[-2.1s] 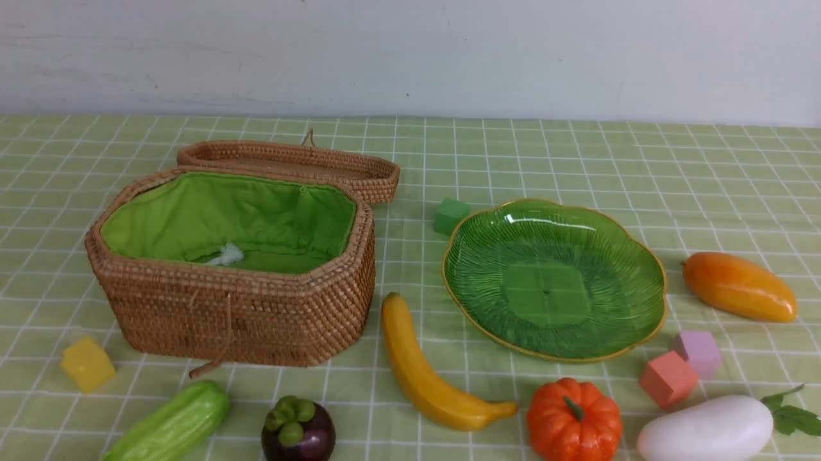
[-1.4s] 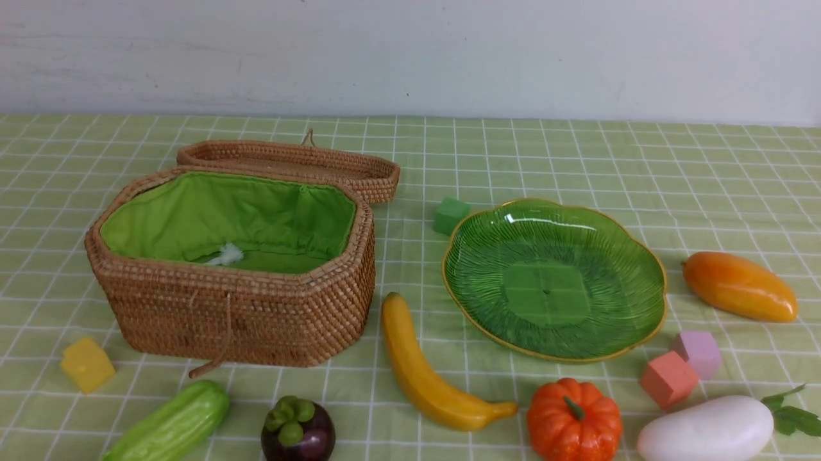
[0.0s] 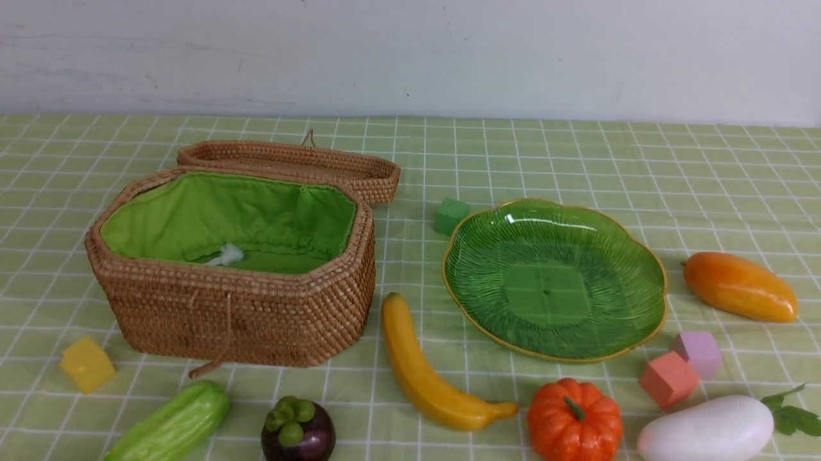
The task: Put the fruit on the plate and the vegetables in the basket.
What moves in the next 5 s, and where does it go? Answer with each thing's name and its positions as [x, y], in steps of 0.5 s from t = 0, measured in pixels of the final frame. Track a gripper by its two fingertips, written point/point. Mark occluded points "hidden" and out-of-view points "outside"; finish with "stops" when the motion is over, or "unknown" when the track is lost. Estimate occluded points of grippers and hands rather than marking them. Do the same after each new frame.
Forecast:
green cucumber: [168, 429] [168, 429] [168, 429] [168, 429] [168, 429] [168, 429] [168, 429] [167, 432] [166, 434] [145, 392] [160, 209]
robot's left gripper: outside outside outside outside [37, 389]/[73, 387] [125, 431]/[154, 440] [85, 422]/[136, 454] [138, 405]/[186, 442] [159, 438]/outside [135, 404]/[174, 431] [151, 143]/[197, 175]

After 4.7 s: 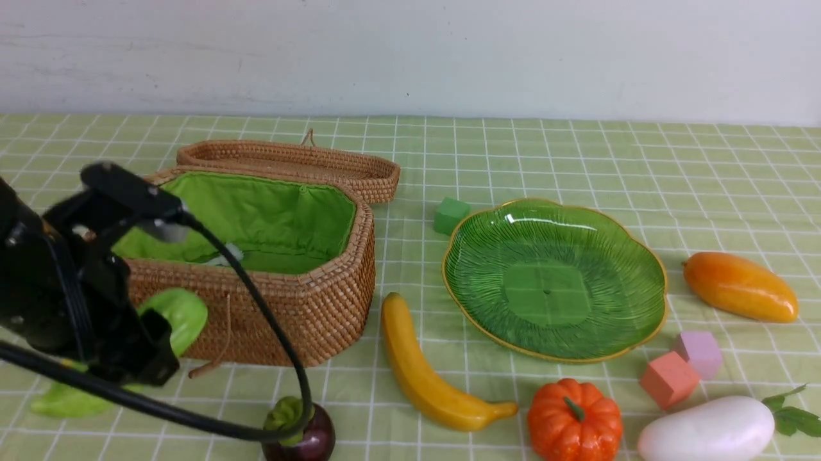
green cucumber: [126, 355] [183, 113] [199, 186] [250, 270] hidden hidden hidden hidden hidden [250, 270] hidden
purple mangosteen: [298, 433] [298, 433] [298, 433] [298, 433] [298, 433] [298, 433] [298, 434] [334, 408] [424, 341] [514, 273] [530, 278]
robot's left gripper: [122, 348]/[164, 377] [189, 105]/[233, 135] [211, 170]/[252, 207] [189, 197]/[238, 229] [229, 404]/[261, 409] [256, 385]/[312, 407] [261, 393]/[325, 426] [272, 419]/[331, 453] [274, 420]/[328, 451] [478, 287]/[537, 322] [519, 271]/[576, 283]

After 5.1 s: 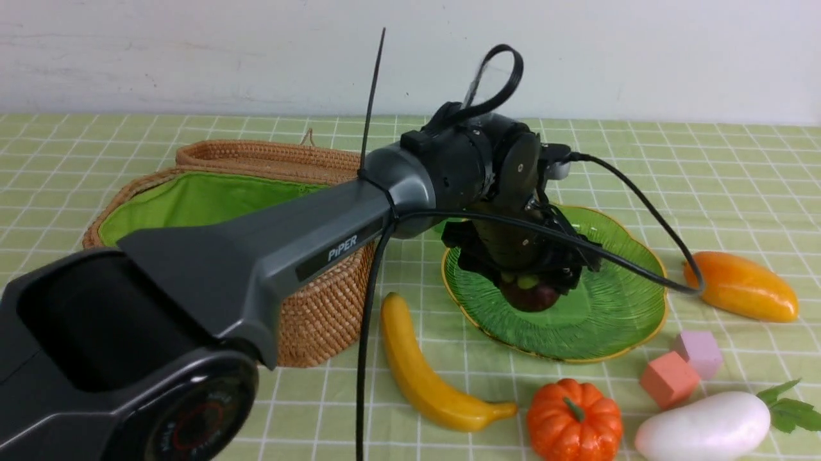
purple mangosteen: [530, 283] [514, 307] [514, 307] [515, 306] [516, 305] [516, 304] [510, 294] stops
yellow banana: [430, 378] [430, 378] [430, 378] [430, 381] [430, 384] [436, 393] [442, 337] [494, 232] [513, 223] [521, 241] [535, 252]
robot's left gripper: [509, 275]/[568, 285] [468, 268]/[535, 275] [440, 319]/[502, 316] [395, 355]/[459, 341] [403, 399]/[458, 385] [412, 407]/[445, 402] [408, 342]/[446, 333] [454, 214]/[484, 233] [500, 167]/[511, 195] [510, 181]/[524, 211] [466, 127]/[505, 176]

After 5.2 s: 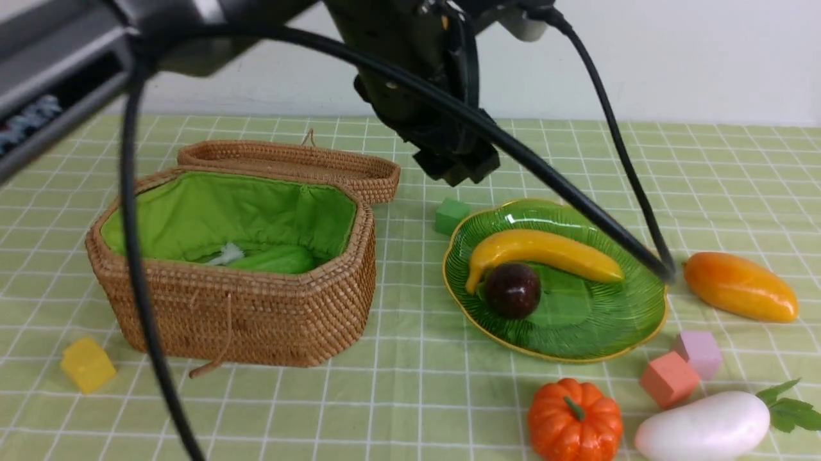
orange carrot with leaves: hidden hidden hidden [327, 460] [327, 381] [299, 264] [247, 176] [274, 233] stops
robot's left gripper: [414, 129]/[454, 173] [260, 400]/[276, 443] [281, 452]/outside outside outside [186, 150]/[200, 182] [210, 170]/[219, 197] [182, 157]/[214, 220] [85, 14]/[128, 49] outside outside

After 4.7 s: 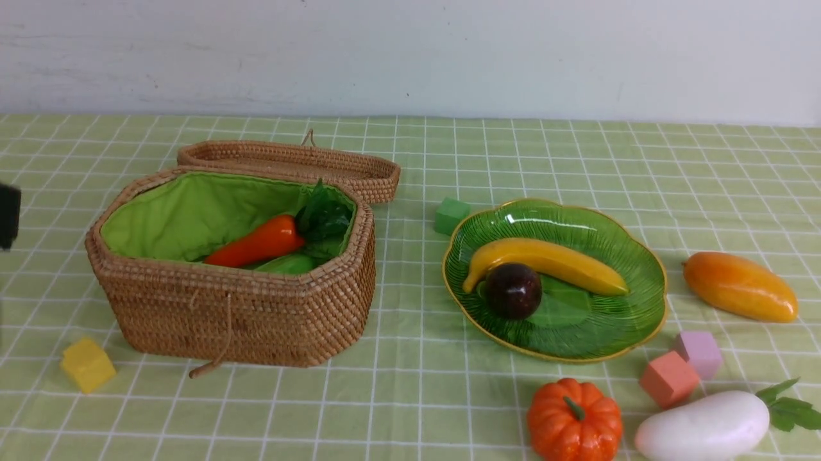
robot's left gripper: [3, 213]/[3, 213] outside outside outside outside outside outside outside outside stops

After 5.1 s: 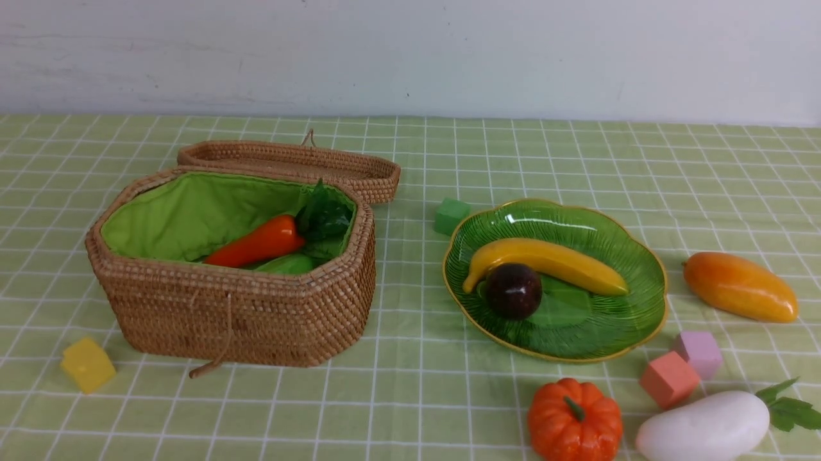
robot's right gripper: outside outside outside outside outside outside outside outside [724, 422]/[819, 438] [708, 357]/[764, 419] [690, 405]/outside

